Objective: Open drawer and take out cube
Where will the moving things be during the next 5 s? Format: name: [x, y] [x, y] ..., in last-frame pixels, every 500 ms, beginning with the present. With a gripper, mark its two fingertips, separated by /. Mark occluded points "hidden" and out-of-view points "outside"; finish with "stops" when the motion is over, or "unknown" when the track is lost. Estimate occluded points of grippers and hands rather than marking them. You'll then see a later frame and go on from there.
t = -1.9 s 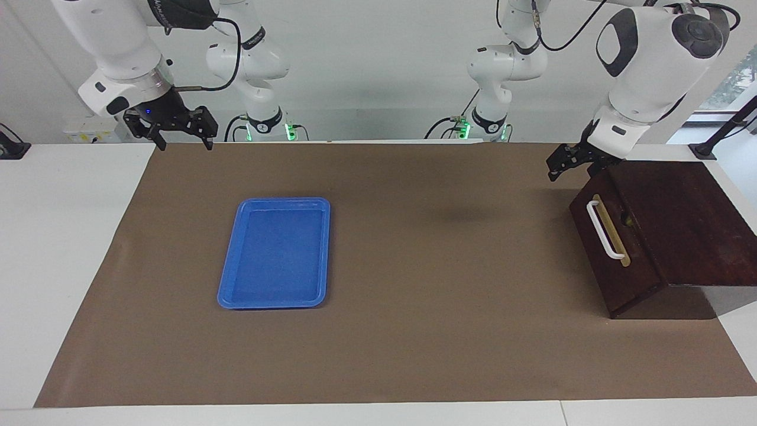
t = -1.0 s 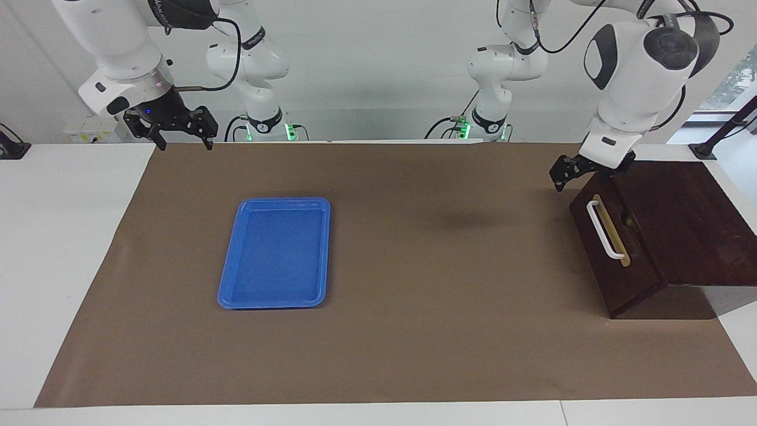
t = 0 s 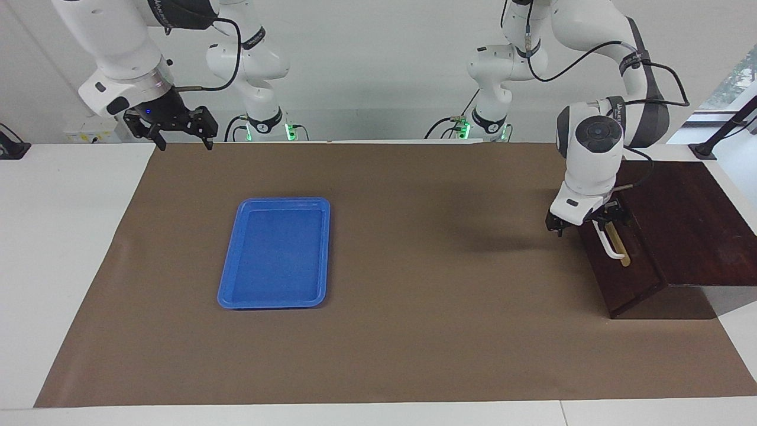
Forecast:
dark wooden drawer with white handle: [648, 234] [648, 234] [647, 234] [630, 234] [608, 233] stops
robot's left gripper: [561, 236]/[599, 230] [574, 239]/[612, 232] [569, 245]/[607, 240] [541, 246]/[580, 243] [525, 242]/[562, 240] [520, 219]/[559, 216] [558, 206]/[584, 184] [602, 215]/[609, 186] [606, 226]/[607, 197] [611, 229]/[611, 201] [609, 232]/[608, 204]

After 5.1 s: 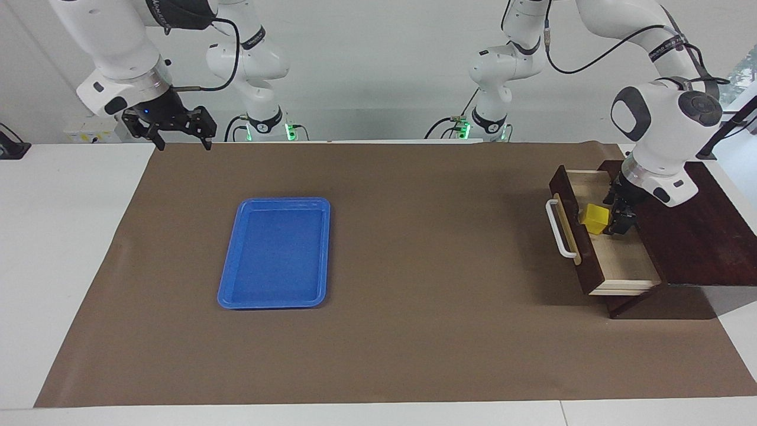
yellow cube: [596, 218] [595, 218] [595, 217] [607, 197] [545, 199] [467, 201] [450, 204] stops
robot's left gripper: [609, 233]/[608, 205] [605, 232]/[604, 209] [606, 229]/[605, 213] [630, 205]/[628, 187] [555, 210]/[549, 191] [481, 211]/[475, 192] [464, 214]/[459, 195] stops
robot's right gripper: [164, 147]/[207, 147] [164, 147]/[207, 147] [164, 147]/[207, 147] [166, 147]/[209, 147] [209, 160]/[240, 167] [287, 182]/[304, 203] [343, 191]/[355, 218] [389, 204]/[396, 235] [421, 192]/[429, 223] [436, 195]/[443, 225] [438, 194]/[445, 224]

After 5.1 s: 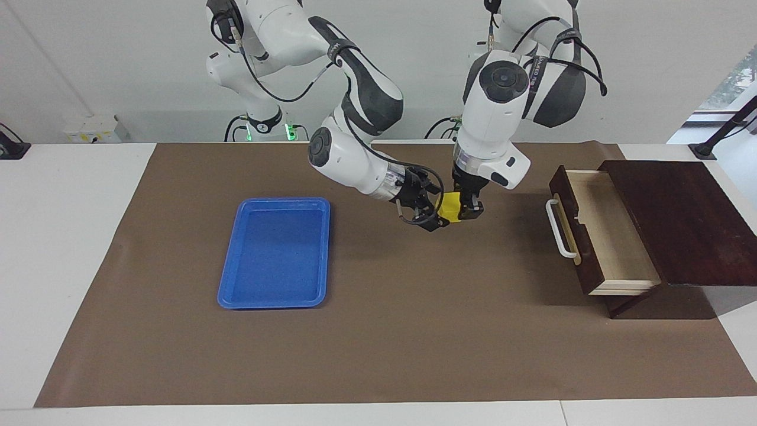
dark wooden drawer with white handle: [606, 232] [606, 232] [606, 232] [606, 232] [613, 232] [631, 233] [647, 233] stops
yellow cube: [450, 206] [447, 206] [445, 208] [413, 227] [352, 256] [305, 269] [304, 265] [307, 247] [307, 226] stops
robot's left gripper: [463, 218]/[458, 199] [460, 217]/[456, 199] [467, 224]/[459, 193] [511, 241]/[504, 209] [568, 241]/[563, 210] [607, 243]/[601, 212] [627, 242]/[620, 211] [584, 241]/[579, 211] [534, 202]/[554, 180] [556, 181]/[592, 171] [557, 173]/[594, 171]
robot's right gripper: [438, 195]/[445, 224] [439, 205]/[443, 223] [439, 205]/[443, 223] [410, 224]/[411, 243] [320, 263]/[318, 283] [301, 266]/[300, 284] [302, 263]/[302, 281] [305, 246]/[306, 263] [304, 221]/[306, 236] stops

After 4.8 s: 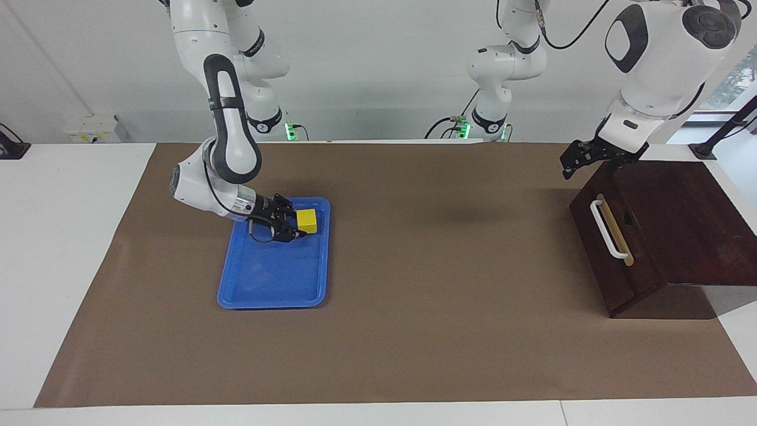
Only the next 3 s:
robot's left gripper: [565, 175]/[603, 172] [546, 171]/[584, 170] [539, 169]/[577, 168] [540, 169]/[579, 168] stops
robot's right gripper: [304, 220]/[305, 235] [301, 213]/[303, 238] [299, 212]/[301, 237] [258, 194]/[272, 216] [199, 193]/[234, 199] [169, 156]/[212, 156] [170, 147]/[213, 147]

